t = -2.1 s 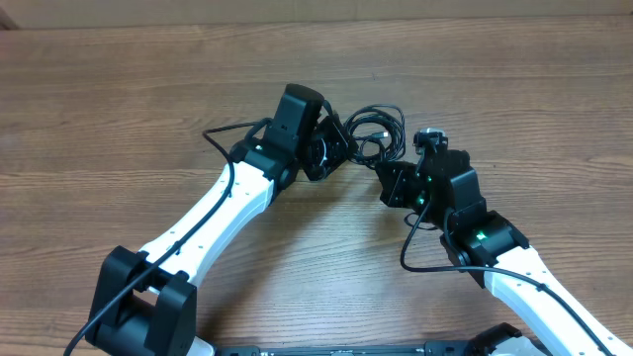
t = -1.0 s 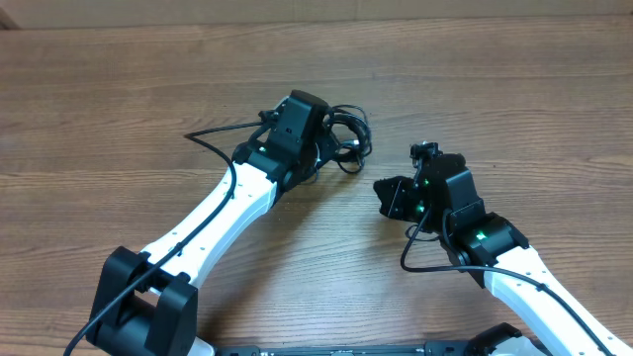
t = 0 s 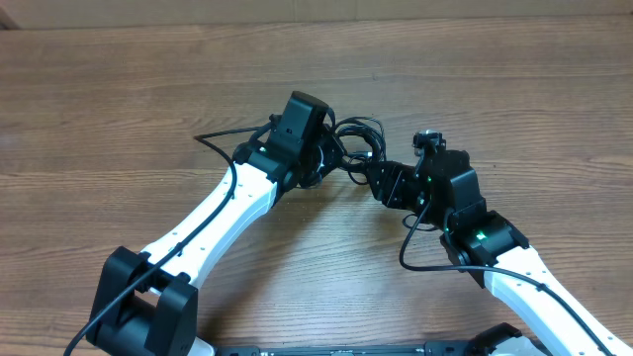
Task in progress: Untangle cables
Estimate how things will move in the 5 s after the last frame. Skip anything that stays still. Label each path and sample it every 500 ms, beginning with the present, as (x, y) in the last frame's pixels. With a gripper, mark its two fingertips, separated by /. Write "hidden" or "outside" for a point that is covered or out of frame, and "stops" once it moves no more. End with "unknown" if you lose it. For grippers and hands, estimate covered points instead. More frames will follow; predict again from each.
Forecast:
tangled black cable bundle: (358, 146) (364, 143) (366, 143) (367, 148) (360, 148) (356, 148) (355, 148) (365, 151) (361, 155) (359, 166) (345, 175)
robot's left gripper: (338, 153)/(338, 153) (344, 150)/(344, 150) (346, 150)/(346, 150) (347, 151)/(347, 151) (343, 154)/(343, 154) (328, 148)/(328, 148) (337, 153)/(337, 153) (348, 158)/(348, 158) (340, 155)/(341, 155) (339, 160)/(339, 160) (322, 164)/(322, 165)
robot's right gripper: (366, 169)/(385, 172) (369, 170)/(381, 172) (374, 174)/(375, 174) (387, 181)/(387, 181) (393, 191)/(393, 191) (401, 188)/(404, 189) (362, 174)/(390, 178) (371, 178)/(381, 179) (387, 190)/(387, 190) (403, 190)/(404, 191) (405, 189)/(409, 191)

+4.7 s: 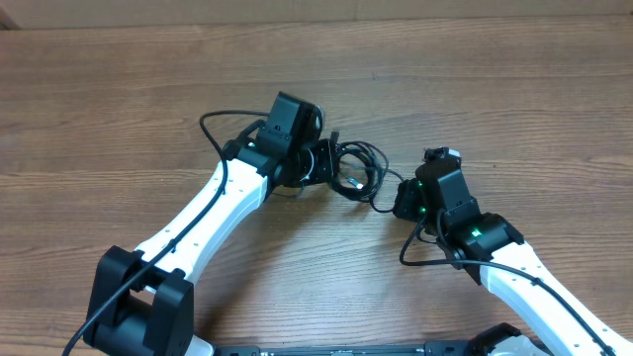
tangled black cable bundle: (358, 171) (338, 177) (341, 188) (345, 199) (348, 199) (351, 196) (370, 163) (368, 151) (362, 147) stops
robot's left gripper: (334, 167)/(334, 167) (321, 166)/(321, 166) (320, 182)/(321, 182) (336, 190)/(336, 190) (341, 181)/(342, 182) (337, 164)/(354, 198) (304, 150)/(329, 173) (302, 151)/(328, 172) (303, 149)/(328, 169) (312, 142)/(334, 165) (322, 137)/(339, 163)
robot's right gripper: (404, 190)/(406, 191) (400, 188)/(407, 189) (369, 189)/(400, 184) (360, 198)/(394, 183) (364, 197)/(369, 193) (365, 196)/(365, 196) (389, 171)/(389, 171) (378, 154)/(378, 154) (376, 155)/(376, 155) (376, 154)/(376, 154) (373, 150)/(373, 150)

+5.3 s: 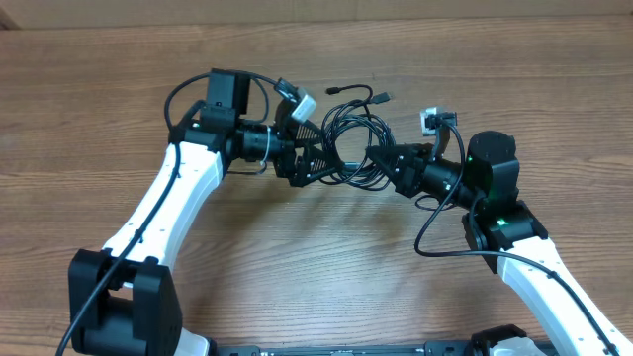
tangled black cable bundle: (357, 144) (354, 147) (348, 150) (326, 165) (323, 183) (326, 188) (319, 201) (325, 205) (336, 207) (343, 209) (344, 194)
robot's left gripper: (330, 139)/(344, 165) (344, 151)/(346, 155) (338, 156)/(339, 157) (314, 169)/(315, 170) (313, 183)/(314, 184) (317, 185)/(317, 187) (310, 200)/(310, 202) (310, 199)/(311, 201) (334, 205)/(333, 207) (333, 204)/(333, 206) (318, 170)/(323, 214)
robot's right gripper: (371, 152)/(371, 152) (369, 154)/(369, 154) (363, 164)/(380, 158) (362, 169)/(384, 154) (360, 182)/(379, 154) (357, 193)/(371, 160) (358, 196)/(371, 160) (353, 207)/(361, 166) (337, 223)/(340, 187) (341, 201)/(341, 200) (340, 181)/(340, 181)

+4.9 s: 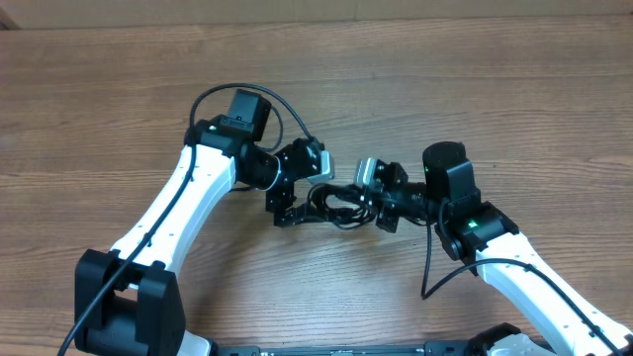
tangled black cable bundle: (342, 205) (349, 153) (348, 156) (348, 158) (347, 158) (353, 143) (362, 122) (367, 117) (367, 118) (365, 123) (353, 152)
robot's left gripper: (322, 172)/(324, 218) (307, 148)/(314, 187) (310, 131)/(308, 173) (307, 132)/(310, 171) (297, 134)/(310, 162) (311, 139)/(321, 166) (306, 116)/(326, 130) (336, 121)/(363, 126) (350, 123)/(357, 125) (351, 129)/(352, 129) (333, 152)/(334, 153)
robot's right gripper: (340, 190)/(340, 190) (362, 137)/(362, 137) (365, 130)/(365, 130) (359, 141)/(359, 140) (358, 142)/(358, 142) (365, 128)/(365, 128) (380, 107)/(380, 107) (382, 104)/(382, 104) (382, 104)/(382, 104) (380, 109)/(385, 107) (368, 130)/(394, 116)

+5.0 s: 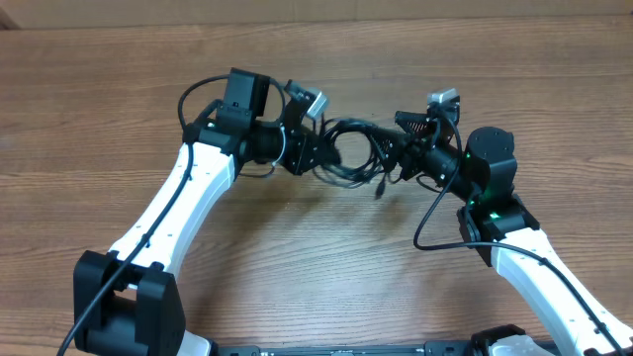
tangled black cable bundle: (353, 152) (333, 164) (335, 163) (337, 163) (339, 162) (349, 170) (357, 171) (353, 175) (349, 178) stops
robot's left gripper: (333, 152)/(334, 153) (314, 161)/(315, 161) (314, 161)/(314, 161) (321, 158)/(322, 159) (318, 154)/(327, 162) (318, 156)/(326, 163) (318, 156)/(326, 163) (311, 151)/(328, 167) (309, 146)/(328, 168) (318, 151)/(333, 170) (326, 161)/(326, 161)
robot's right gripper: (368, 130)/(394, 116) (363, 163)/(385, 138) (369, 161)/(374, 154) (371, 158)/(371, 158) (371, 158)/(371, 158) (372, 150)/(372, 150) (370, 150)/(370, 150) (366, 152)/(366, 152) (358, 161)/(358, 161) stops

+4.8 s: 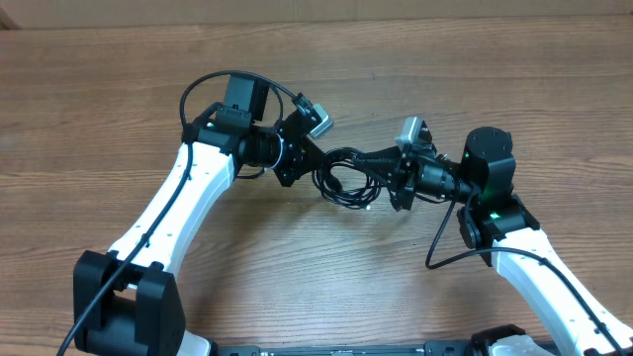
tangled black cable bundle: (347, 178) (346, 178) (336, 175) (328, 172) (332, 170) (335, 169) (349, 169) (355, 166) (362, 164) (366, 164) (372, 166)
robot's left gripper: (326, 161)/(326, 161) (324, 160)/(324, 161) (303, 159)/(303, 160) (293, 166)/(293, 166) (298, 164)/(298, 164) (313, 158)/(313, 158) (329, 156)/(330, 156) (344, 153)/(344, 153) (349, 153)/(349, 153) (352, 148)/(352, 148) (357, 151)/(357, 151)
robot's right gripper: (356, 161)/(356, 161) (356, 160)/(356, 160) (356, 156)/(356, 155) (379, 127)/(379, 127) (399, 127)/(407, 121) (379, 169)/(390, 152) (373, 180)/(383, 161) (374, 180)/(388, 157) (374, 184)/(388, 162) (372, 190)/(381, 172) (372, 191)/(381, 172)

